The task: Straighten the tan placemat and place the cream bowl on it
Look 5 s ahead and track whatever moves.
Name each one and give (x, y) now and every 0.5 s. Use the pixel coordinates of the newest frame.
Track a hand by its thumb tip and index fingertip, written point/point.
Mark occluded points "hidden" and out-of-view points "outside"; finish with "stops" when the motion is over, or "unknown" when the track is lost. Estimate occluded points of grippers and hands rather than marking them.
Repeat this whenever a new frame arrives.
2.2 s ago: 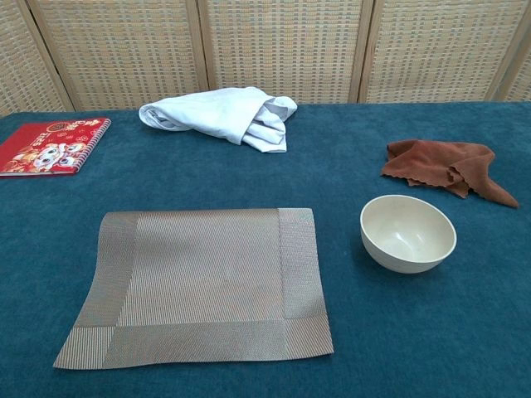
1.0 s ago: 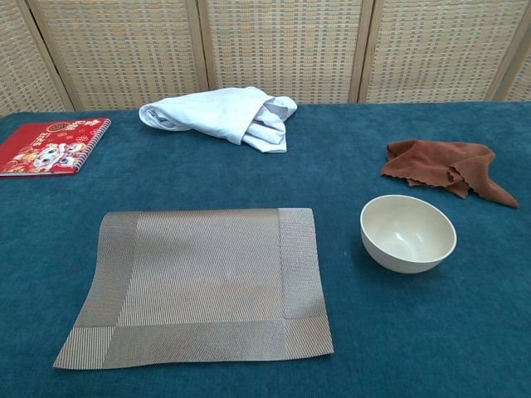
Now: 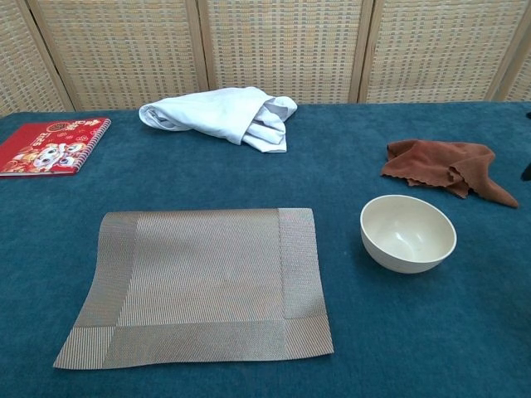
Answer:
cream bowl: (408, 234) (408, 234) (408, 234) (407, 233) (402, 217) (453, 180) (519, 159) (529, 177) (529, 196) stops
right robot hand: (529, 265)/(523, 178) (488, 291)/(447, 220) (422, 290)/(394, 235) (401, 283)/(385, 245) (408, 264)/(406, 248) (463, 226)/(466, 216) outside outside outside outside outside

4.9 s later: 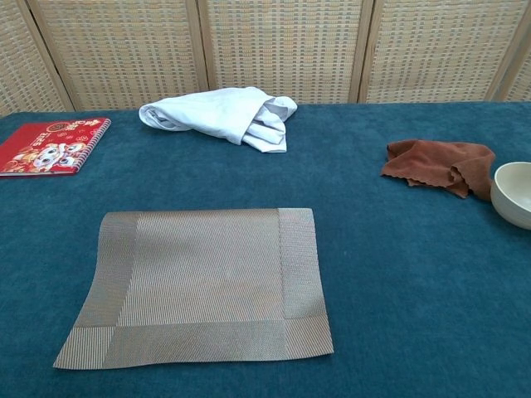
tan placemat: (203, 287) (203, 287) (203, 287) (206, 285) (210, 280) (210, 279) (209, 280) (210, 280) (208, 279) (204, 275) (203, 255)
left robot hand: outside (1, 329)/(63, 211) (39, 374)/(113, 260) (65, 363)/(130, 263) (79, 344)/(131, 278) (83, 332)/(107, 308) (79, 334)/(87, 325) (79, 338)/(88, 333) (81, 316)/(87, 317) (92, 231)/(99, 229) (110, 142)/(115, 137)

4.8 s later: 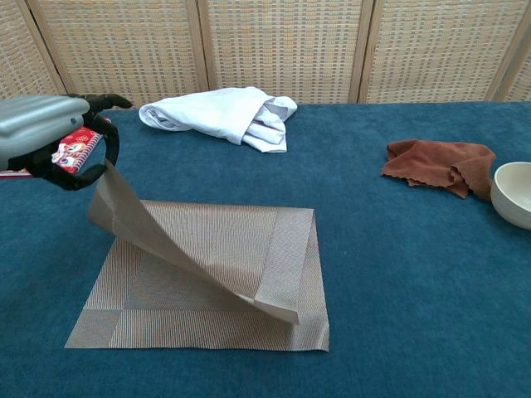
tan placemat: (202, 270) (205, 231) (209, 237) (209, 250) stops
left robot hand: (104, 168)/(110, 164) (119, 104)/(123, 97) (121, 108)/(135, 84) (93, 124)/(107, 56) outside outside outside outside outside outside outside
right robot hand: outside outside outside outside outside outside (376, 347)/(331, 244) (333, 356)/(298, 268) (318, 337)/(295, 271) (314, 324)/(303, 295) (314, 323)/(313, 307)

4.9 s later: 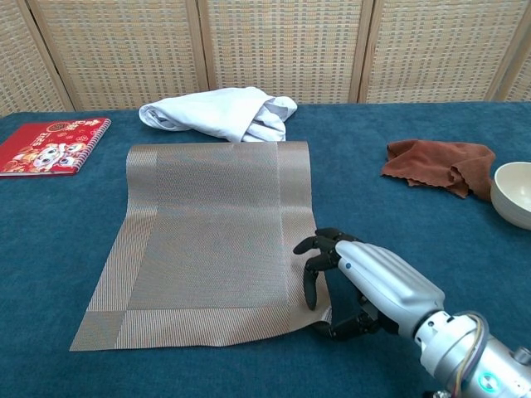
tan placemat: (209, 247) (211, 246) (279, 245) (342, 240) (384, 226) (407, 226) (411, 231) stops
left robot hand: outside outside outside outside outside outside outside outside (151, 179)/(191, 100) (183, 210)/(225, 139) (205, 223)/(247, 154)
right robot hand: (314, 324)/(312, 308) (318, 318)/(318, 305) (406, 253)/(411, 243) (489, 189)/(499, 181) (514, 142)/(521, 132) outside outside outside outside outside outside

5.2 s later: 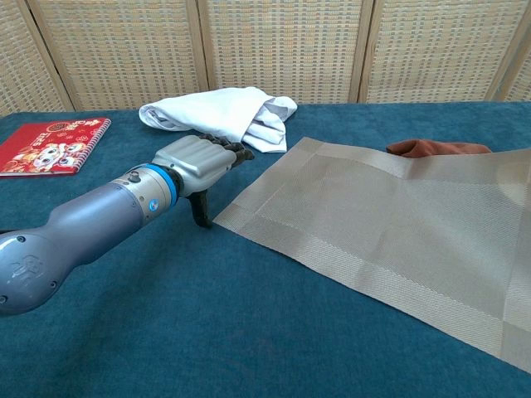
tan placemat: (411, 231) (412, 231) (412, 231) (406, 233) (377, 244) (335, 260) (306, 273) (293, 283) (289, 285) stops
left robot hand: (209, 226)/(252, 158) (224, 221)/(268, 158) (234, 211)/(263, 183) (235, 195)/(246, 182) (200, 201)/(210, 189) (153, 239)/(165, 227) (118, 287)/(145, 258) (71, 315)/(144, 217) (27, 289)/(85, 177) outside outside

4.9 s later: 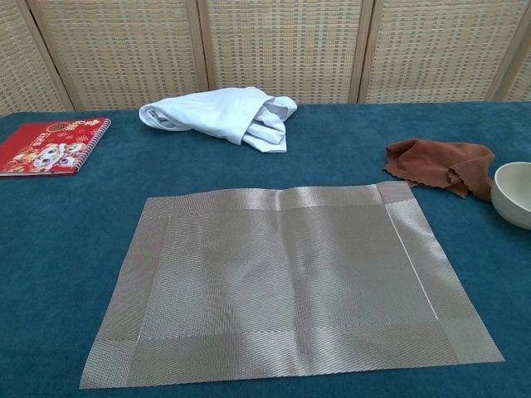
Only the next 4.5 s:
cream bowl: (529, 196) (528, 197) (519, 196) (501, 195) (489, 192) (445, 189) (362, 207) (321, 235) (311, 234) (323, 231)
right robot hand: outside outside outside (513, 226)/(525, 204) (501, 225)/(518, 201) (456, 223)/(475, 197) (373, 242)/(389, 213) (329, 271)/(345, 245) (354, 264)/(335, 188) (439, 224)/(416, 137)

